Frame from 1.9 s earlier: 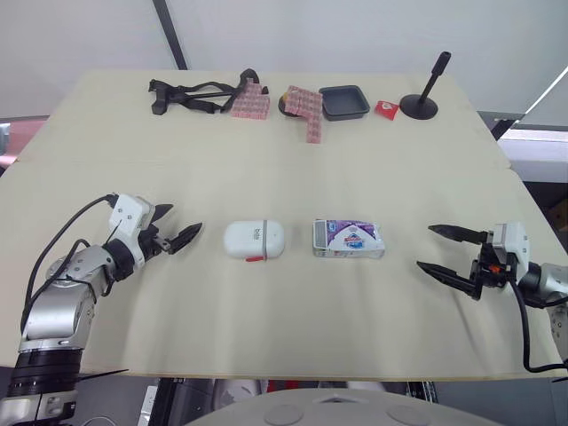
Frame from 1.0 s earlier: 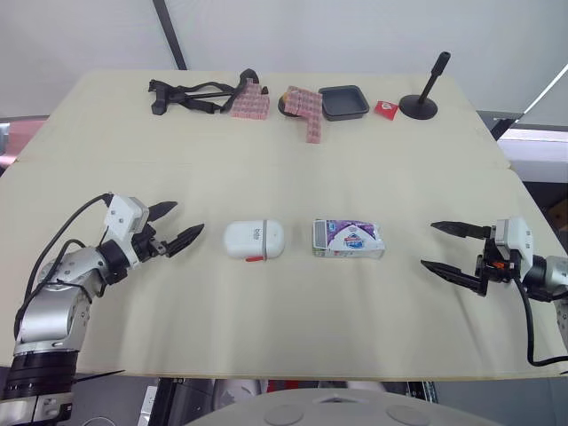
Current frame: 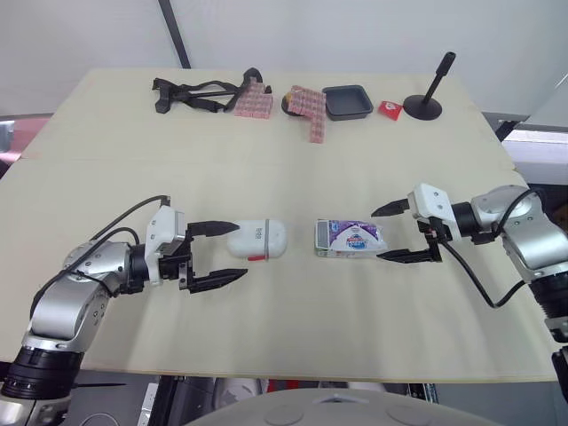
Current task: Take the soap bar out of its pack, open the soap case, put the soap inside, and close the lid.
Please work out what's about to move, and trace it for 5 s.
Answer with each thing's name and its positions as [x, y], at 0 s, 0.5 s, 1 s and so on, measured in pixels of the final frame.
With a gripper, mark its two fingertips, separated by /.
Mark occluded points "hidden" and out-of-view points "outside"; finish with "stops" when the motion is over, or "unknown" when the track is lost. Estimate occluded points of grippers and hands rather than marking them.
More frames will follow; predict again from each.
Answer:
purple and white soap carton: [349, 239] [349, 239] [349, 239] [349, 239] [350, 238] [358, 238] [375, 235] [402, 228] [447, 191] [477, 175] [477, 190]
green soap bar: hidden hidden hidden hidden [337, 239] [343, 238] [350, 237] [356, 236] stops
right gripper: [371, 215]/[376, 256] [367, 217]/[371, 257] [364, 219]/[367, 258] [365, 221]/[366, 259] [370, 224]/[366, 251] [379, 223]/[376, 250] [396, 219]/[395, 247] [426, 212]/[423, 241] [476, 189]/[461, 212] [493, 174]/[470, 193] [488, 189]/[465, 204]

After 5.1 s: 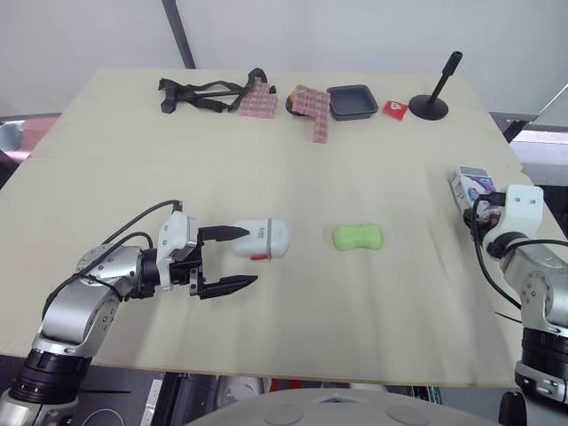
left gripper: [250, 233]/[258, 277] [253, 233]/[260, 279] [252, 232]/[259, 276] [243, 226]/[249, 270] [228, 219]/[232, 262] [242, 214]/[241, 254] [257, 217]/[256, 256] stops
right gripper: [486, 193]/[463, 207] [489, 193]/[455, 210] [438, 176]/[410, 203] [404, 196]/[390, 233] [382, 240]/[387, 288] [386, 241]/[388, 288] [389, 240]/[390, 286] [390, 240]/[390, 286] [391, 240]/[392, 286] [392, 241]/[392, 287] [387, 240]/[389, 283]

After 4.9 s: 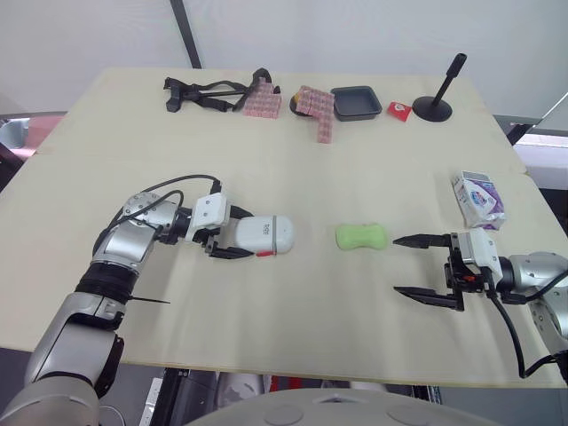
purple and white soap carton: [479, 200] [483, 201] [487, 203] [490, 204] [490, 204] [490, 204] [490, 204] [490, 204] hidden [479, 199] [479, 199]
white soap case body with red tab: [257, 235] [274, 231] [291, 228] [305, 227] [306, 228] [308, 228] [308, 231] stops
white soap case lid: [285, 234] [305, 230] [324, 226] [340, 225] [342, 226] [344, 227] [349, 231] [403, 223] [434, 227] [431, 228] [429, 225]
left gripper: [255, 217]/[254, 254] [272, 211]/[273, 251] [290, 206]/[293, 249] [304, 204]/[307, 249] [306, 204]/[308, 250] [307, 204]/[308, 251] [305, 207]/[307, 252] [301, 210]/[304, 255] stops
right gripper: [392, 241]/[393, 288] [367, 237]/[371, 265] [342, 232]/[349, 242] [326, 227]/[335, 227] [330, 227]/[338, 227] [334, 228]/[341, 228] [341, 231]/[347, 232] [394, 224]/[400, 225] [436, 218]/[431, 240] [437, 216]/[431, 242] [428, 209]/[423, 235]

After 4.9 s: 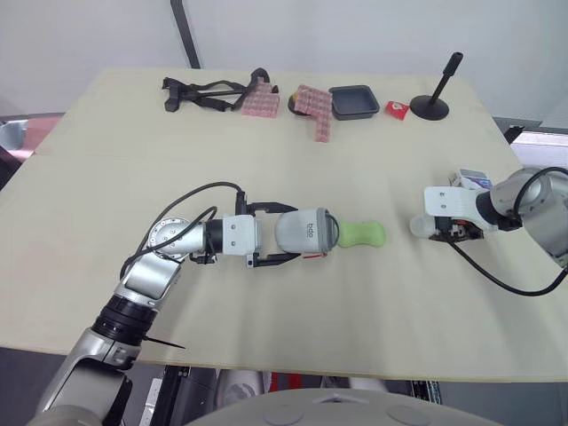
white soap case body with red tab: [304, 232] [303, 228] [297, 219] [287, 214] [284, 221] [282, 225] [274, 223] [261, 227] [256, 229] [254, 230] [252, 232]
grey ribbed soap tray: [311, 231] [310, 228] [304, 218] [293, 214] [291, 222] [296, 228] [307, 230] [311, 233] stops
left gripper: [298, 209]/[302, 255] [298, 206]/[300, 251] [291, 197]/[295, 240] [282, 194]/[285, 234] [280, 201]/[278, 239] [280, 205]/[275, 241] [273, 204]/[268, 239] [260, 207]/[255, 244] [255, 209]/[251, 246] [255, 209]/[251, 246] [249, 209]/[248, 248]
right gripper: [433, 215]/[429, 239] [408, 186]/[401, 220] [394, 212]/[387, 253] [389, 245]/[385, 291] [388, 251]/[383, 298] [388, 252]/[383, 297] [388, 253]/[383, 298] [387, 252]/[382, 297] [388, 251]/[385, 296] [389, 251]/[386, 297] [391, 247]/[387, 292]

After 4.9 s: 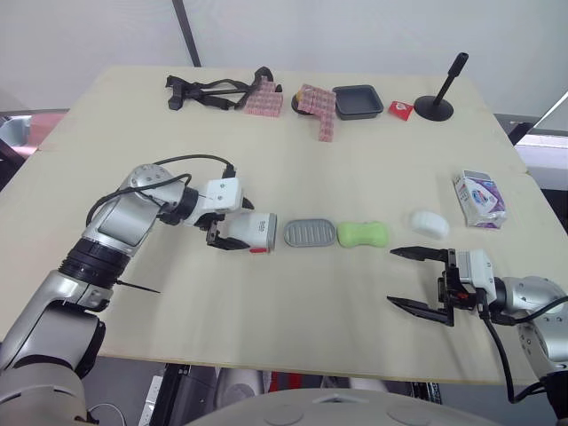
green soap bar: [362, 234] [362, 234] [362, 234] [362, 234] [361, 234] [357, 233] [336, 230] [316, 227] [304, 226] stops
left gripper: [255, 209]/[251, 247] [227, 211]/[233, 251] [212, 222]/[223, 263] [221, 235]/[231, 279] [231, 236]/[241, 281] [234, 237]/[246, 281] [234, 235]/[246, 278] stops
right gripper: [390, 251]/[386, 297] [395, 228]/[392, 273] [389, 208]/[389, 252] [366, 203]/[370, 243] [351, 212]/[356, 248] [348, 219]/[352, 255] [329, 216]/[332, 248] [310, 213]/[311, 241] [297, 210]/[297, 237] [293, 206]/[295, 239] [289, 202]/[292, 240]

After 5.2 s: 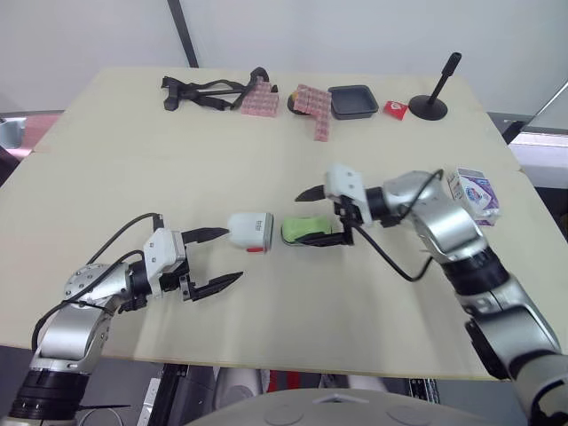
white soap case body with red tab: [249, 233] [249, 233] [249, 233] [249, 233] [249, 233] [250, 232] [249, 234] [246, 245] [249, 252] stops
left gripper: [230, 231]/[243, 272] [234, 218]/[240, 260] [241, 210]/[238, 252] [247, 213]/[241, 252] [253, 215]/[248, 253] [252, 214]/[249, 251] [248, 215]/[247, 253] [245, 224]/[243, 264] [247, 231]/[245, 273] stops
right gripper: [295, 201]/[295, 240] [338, 229]/[329, 269] [368, 252]/[354, 291] [371, 247]/[358, 287] [367, 236]/[353, 277] [368, 241]/[355, 281] [361, 234]/[352, 277] [331, 211]/[332, 253] [306, 206]/[307, 244] [300, 213]/[300, 249] [296, 216]/[296, 253]

